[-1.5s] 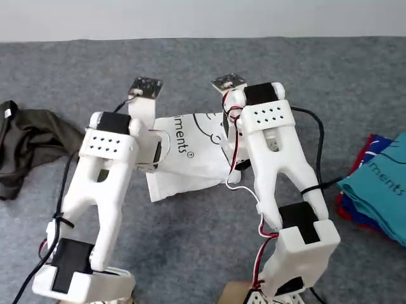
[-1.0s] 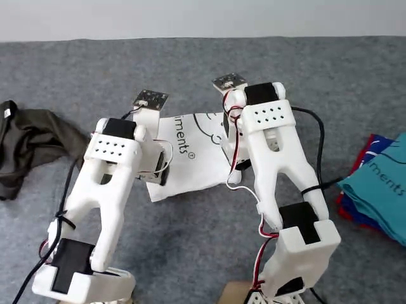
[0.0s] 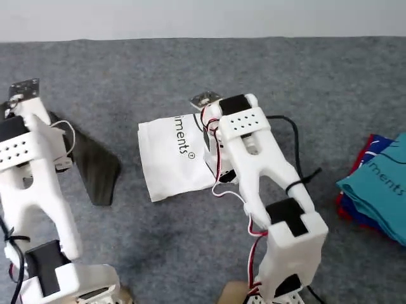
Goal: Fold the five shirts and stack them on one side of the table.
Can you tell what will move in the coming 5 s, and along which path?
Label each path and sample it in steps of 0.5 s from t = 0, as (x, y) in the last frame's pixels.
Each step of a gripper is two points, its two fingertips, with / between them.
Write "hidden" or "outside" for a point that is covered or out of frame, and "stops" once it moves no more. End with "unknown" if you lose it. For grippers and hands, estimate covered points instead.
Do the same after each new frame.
right gripper: (218, 175)/(226, 171) (221, 169)/(230, 166) (225, 163)/(233, 160) (227, 149)/(235, 146) (193, 130)/(200, 126) (158, 135)/(165, 129) (157, 135)/(164, 129) (147, 146)/(152, 139) (151, 140)/(157, 133) (155, 134)/(161, 127) (156, 143)/(162, 136)

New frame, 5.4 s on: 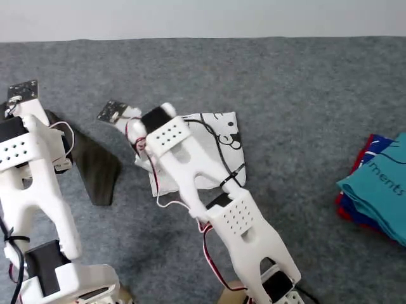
left gripper: (64, 170)/(56, 173) (64, 170)/(56, 173) (64, 170)/(56, 173) (64, 170)/(56, 173) (64, 170)/(56, 173) (64, 170)/(56, 173) (62, 172)/(54, 175) (51, 175)/(43, 180) (48, 183)/(41, 188) stops
right gripper: (155, 159)/(161, 152) (155, 155)/(160, 148) (154, 151)/(159, 144) (153, 146)/(159, 140) (147, 147)/(153, 141) (149, 142)/(155, 135) (163, 130)/(171, 125) (200, 144)/(211, 140) (221, 153)/(238, 150) (214, 158)/(235, 155) (211, 163)/(227, 160)

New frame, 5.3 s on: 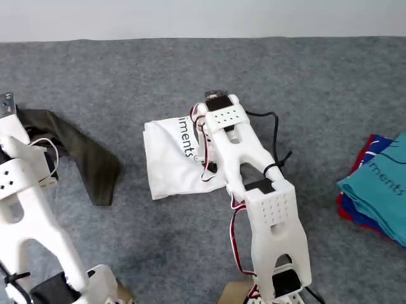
white printed shirt: (193, 155) (219, 152) (244, 150) (263, 148) stops
right gripper: (214, 164)/(223, 161) (245, 155)/(254, 151) (275, 145)/(283, 141) (296, 139)/(304, 132) (297, 137)/(311, 126) (297, 132)/(313, 122) (294, 137)/(311, 126) (288, 132)/(309, 127) (278, 131)/(303, 136) (270, 134)/(295, 150) (264, 145)/(294, 165)

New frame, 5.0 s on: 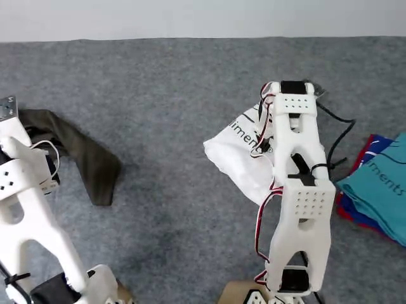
white printed shirt: (263, 149) (263, 149) (263, 149) (262, 148) (263, 142) (292, 127) (341, 122) (363, 142) (377, 163) (390, 183) (395, 193)
right gripper: (264, 145)/(294, 165) (259, 147)/(288, 161) (261, 148)/(286, 160) (262, 146)/(280, 155) (266, 138)/(274, 143) (297, 119)/(305, 123) (349, 112)/(357, 117) (372, 133)/(379, 138) (386, 156)/(393, 162) (397, 174)/(403, 181) outside

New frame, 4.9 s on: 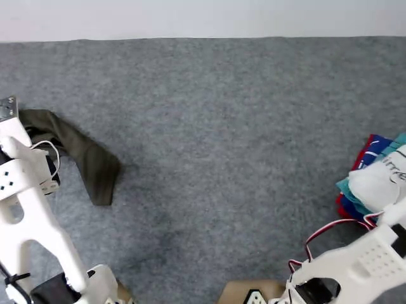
left gripper: (52, 188)/(44, 193) (52, 188)/(44, 193) (52, 188)/(44, 193) (52, 188)/(44, 193) (54, 191)/(46, 196) (55, 196)/(47, 200) (54, 194)/(46, 199) (54, 194)/(46, 199) (54, 194)/(46, 198) (51, 179)/(42, 184) (66, 176)/(50, 177)
right gripper: outside outside (386, 170)/(403, 179) (392, 174)/(403, 183) (400, 177)/(405, 188) outside (394, 162)/(403, 173) (385, 160)/(398, 168) (375, 157)/(392, 163) (350, 174)/(367, 179) (321, 190)/(339, 193)

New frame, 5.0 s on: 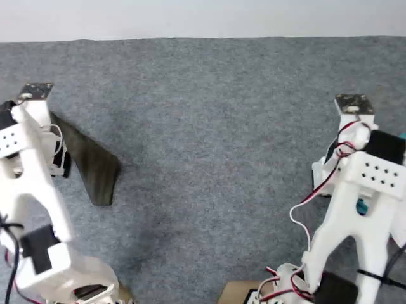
dark olive shirt: (51, 149) (51, 149) (61, 147) (77, 144) (97, 142) (131, 144) (166, 145) (165, 149) (158, 155) stops
left gripper: (66, 176)/(50, 177) (87, 191)/(64, 190) (114, 180)/(93, 178) (146, 151)/(133, 149) (166, 128)/(159, 125) (138, 126)/(131, 124) (111, 124)/(104, 123) (83, 143)/(71, 139) (77, 167)/(51, 156) (79, 169)/(52, 158) (102, 177)/(76, 170)
right gripper: (321, 190)/(339, 193) (320, 193)/(337, 195) (319, 196)/(337, 198) (319, 199)/(336, 201) (317, 203)/(334, 204) (307, 208)/(325, 208) (298, 214)/(315, 211) (275, 207)/(292, 202) (237, 189)/(253, 181) (202, 185)/(218, 175) (193, 185)/(211, 175)

